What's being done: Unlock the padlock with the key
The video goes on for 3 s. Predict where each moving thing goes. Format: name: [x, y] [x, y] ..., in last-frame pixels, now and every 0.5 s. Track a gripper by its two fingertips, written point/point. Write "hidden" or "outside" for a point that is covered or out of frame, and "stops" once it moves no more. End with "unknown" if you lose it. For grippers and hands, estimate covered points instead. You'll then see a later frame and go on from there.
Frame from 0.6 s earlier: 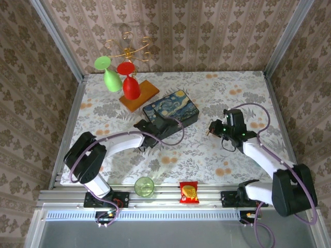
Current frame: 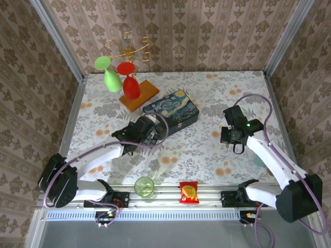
small brass padlock: [227, 143] [221, 147] [217, 150] stops
robot's left gripper: [136, 127]/[153, 136] [144, 132]/[161, 139] [138, 125]/[156, 129] [131, 123]/[149, 124] [115, 120]/[135, 121] [94, 127]/[113, 125] [97, 120]/[115, 118]
robot's right gripper: [228, 137]/[229, 137] [222, 144]/[222, 143] [215, 145]/[215, 145] [212, 145]/[216, 145] [210, 125]/[229, 125] [226, 124]/[244, 126] [224, 117]/[242, 118]

